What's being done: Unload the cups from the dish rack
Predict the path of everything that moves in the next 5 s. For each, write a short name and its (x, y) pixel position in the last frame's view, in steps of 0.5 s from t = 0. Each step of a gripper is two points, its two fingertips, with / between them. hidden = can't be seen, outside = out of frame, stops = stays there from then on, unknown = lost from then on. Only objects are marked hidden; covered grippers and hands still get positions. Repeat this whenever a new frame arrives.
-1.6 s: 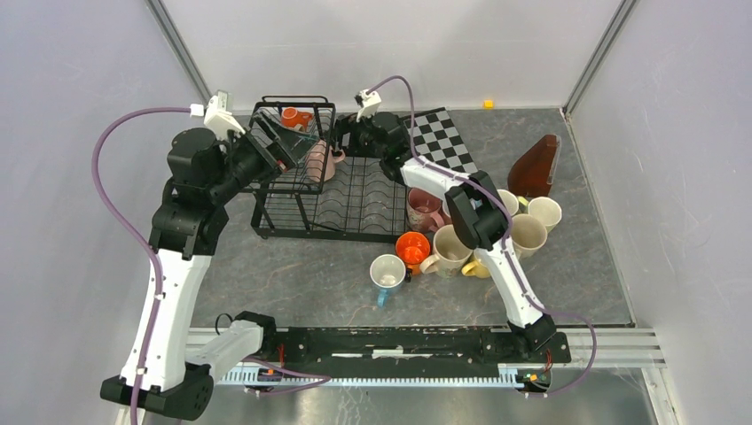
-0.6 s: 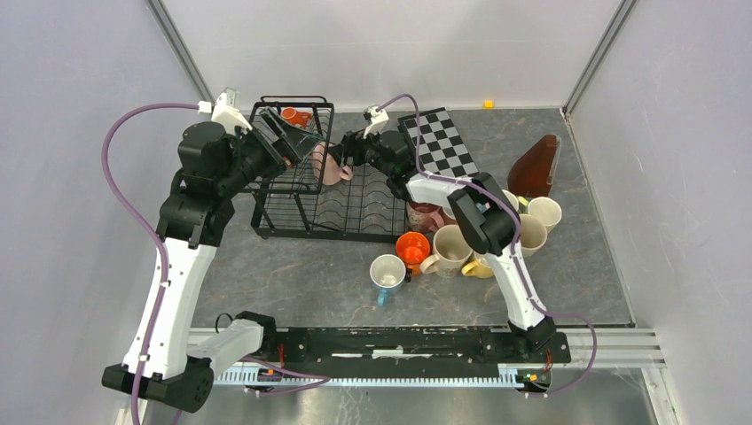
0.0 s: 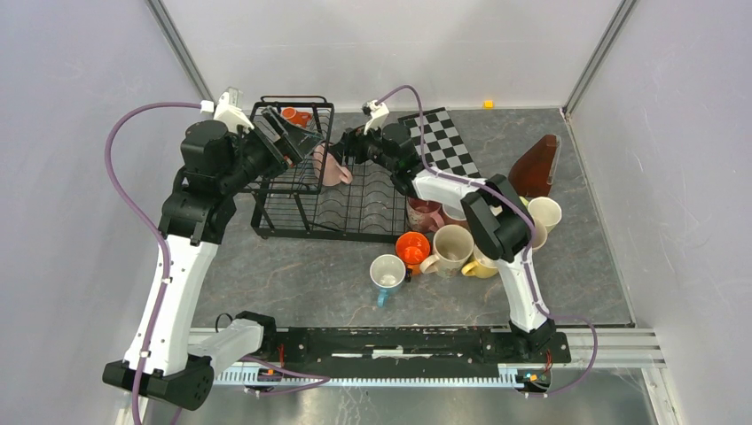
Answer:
pink mug: (329, 166) (328, 165) (328, 164) (329, 164) (338, 165) (356, 162) (368, 155) (380, 148) (392, 141) (394, 138) (392, 135)
robot's left gripper: (298, 151)/(321, 136) (300, 151)/(323, 137) (300, 151)/(323, 137) (301, 152)/(324, 138) (302, 154)/(325, 140) (305, 153)/(328, 140) (329, 154)/(346, 139) (352, 161)/(365, 142) (368, 151)/(373, 133) (359, 157)/(363, 136) (373, 145)/(374, 128)
robot's right gripper: (328, 148)/(349, 138) (339, 170)/(358, 157) (335, 175)/(350, 161) (340, 175)/(346, 169) (350, 178)/(353, 175) (368, 175)/(371, 173) (387, 163)/(391, 162) (403, 159)/(407, 158) (398, 163)/(401, 162) stops

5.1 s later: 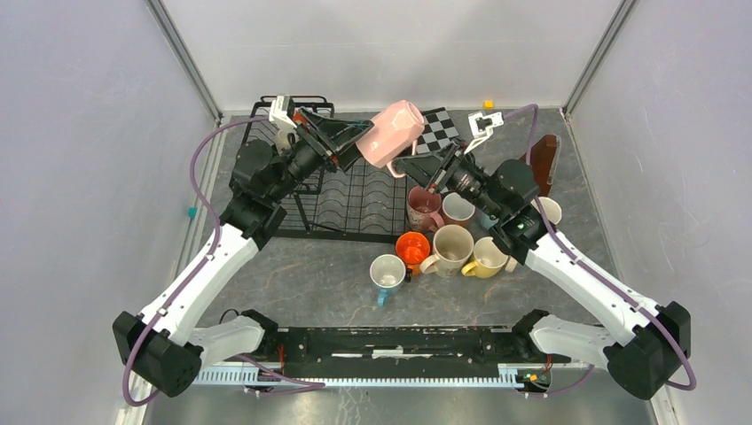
pink mug: (391, 134) (394, 128) (398, 138) (397, 152) (405, 232) (416, 271) (427, 303) (429, 302) stops
robot's left gripper: (374, 137)/(373, 123) (382, 127)/(380, 122) (391, 130)/(391, 129) (395, 146)/(395, 145) (413, 233)/(414, 233) (433, 296)/(434, 297) (443, 318)/(443, 319) (442, 316)/(442, 316) (439, 312)/(442, 316) (441, 305)/(450, 316) (436, 286)/(463, 313)
robot's right gripper: (396, 158)/(398, 157) (394, 154)/(396, 153) (396, 162)/(404, 157) (441, 164)/(470, 153) (459, 152)/(496, 148) (477, 143)/(512, 143) (482, 139)/(517, 138) (481, 144)/(516, 143) stops

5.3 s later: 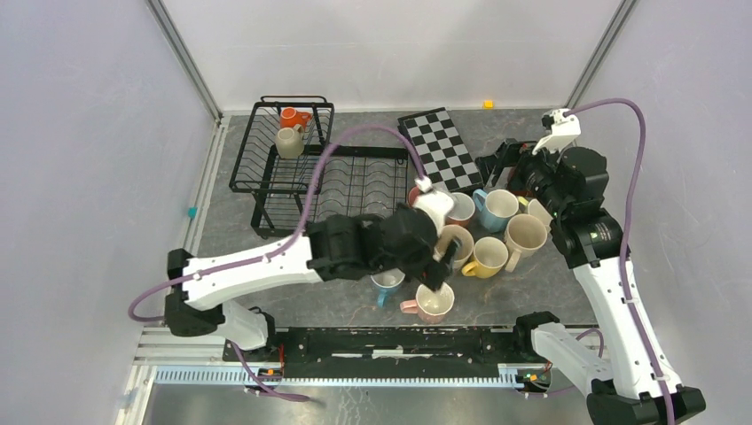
small beige cup: (289, 142) hidden (289, 142) (289, 142) (289, 142) (291, 142) (291, 142) (291, 134) (291, 125) (300, 120) (336, 130)
robot's left gripper: (417, 247)/(449, 270) (324, 145)/(364, 140) (264, 132)/(299, 117) (267, 135)/(298, 122) (271, 140)/(301, 132) (277, 145)/(302, 139) (278, 145)/(302, 140) (274, 139)/(298, 133) (270, 125)/(295, 118) (283, 118)/(307, 108) (329, 138)/(342, 120)
robot's right gripper: (479, 157)/(513, 155) (468, 171)/(500, 167) (464, 173)/(495, 167) (463, 175)/(493, 168) (463, 177)/(493, 171) (463, 177)/(493, 171) (463, 177)/(493, 171) (460, 179)/(490, 172) (455, 177)/(483, 168) (441, 169)/(465, 157) (411, 165)/(431, 146)

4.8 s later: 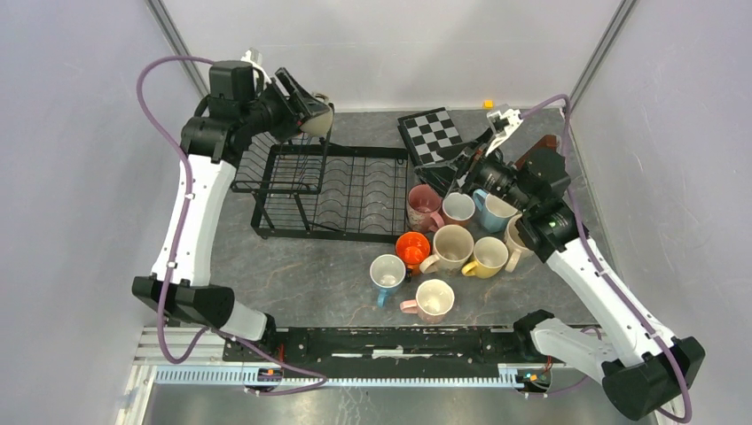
small beige cup: (316, 120) (371, 145) (396, 148) (400, 151) (400, 152) (401, 153) (406, 153) (419, 159) (437, 180) (447, 195) (450, 199)
robot's left gripper: (309, 124)/(327, 109) (376, 159)/(386, 139) (398, 157)/(405, 135) (404, 162)/(409, 140) (406, 165)/(410, 143) (406, 165)/(409, 143) (406, 173)/(411, 143) (388, 184)/(400, 161) (363, 193)/(383, 178) (356, 198)/(377, 186) (353, 203)/(375, 192)
robot's right gripper: (417, 167)/(438, 150) (404, 170)/(421, 147) (400, 175)/(412, 157) (397, 171)/(406, 156) (397, 164)/(400, 159) (398, 161)/(398, 161) (402, 162)/(402, 162) (414, 169)/(414, 169) (434, 195)/(434, 195) (445, 208)/(445, 208) (454, 212)/(454, 212)

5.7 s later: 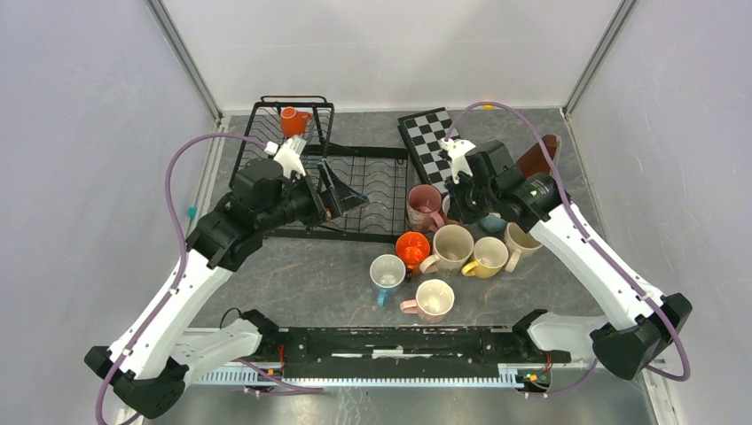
small beige cup: (454, 204) hidden (401, 244) (390, 262) hidden hidden hidden hidden (388, 270) stops
robot's left gripper: (343, 209)/(366, 199) (341, 208)/(365, 199) (320, 209)/(345, 198) (293, 195)/(317, 183) (294, 195)/(318, 183) (295, 195)/(319, 184) (300, 199)/(325, 187) (305, 199)/(330, 187) (311, 192)/(337, 179) (300, 151)/(332, 137) (274, 120)/(306, 101)
robot's right gripper: (452, 214)/(452, 214) (451, 229)/(451, 229) (408, 245)/(408, 245) (384, 271)/(384, 271) (384, 279)/(384, 279) (380, 278)/(381, 277) (382, 284)/(389, 277) (382, 281)/(391, 271) (379, 276)/(404, 250) (400, 241)/(429, 219) (411, 235)/(441, 214)

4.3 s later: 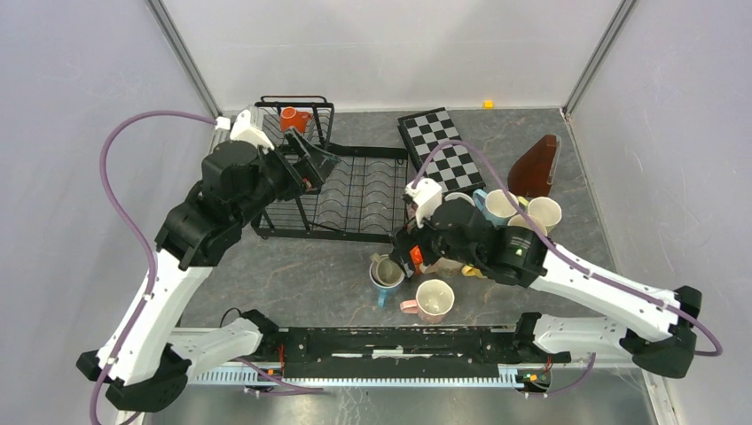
robot's left gripper: (309, 172)/(337, 158) (282, 123)/(316, 105) (271, 118)/(302, 100) (273, 123)/(301, 106) (275, 126)/(297, 108) (277, 140)/(294, 121) (278, 138)/(293, 121) (273, 133)/(288, 116) (274, 121)/(288, 102) (282, 120)/(296, 100) (296, 126)/(308, 105)
robot's right gripper: (391, 253)/(419, 229) (409, 235)/(439, 214) (415, 238)/(444, 217) (418, 241)/(447, 220) (418, 243)/(447, 221) (418, 248)/(446, 227) (417, 249)/(445, 227) (403, 245)/(430, 223) (376, 219)/(401, 197) (365, 194)/(385, 174) (358, 170)/(375, 152)

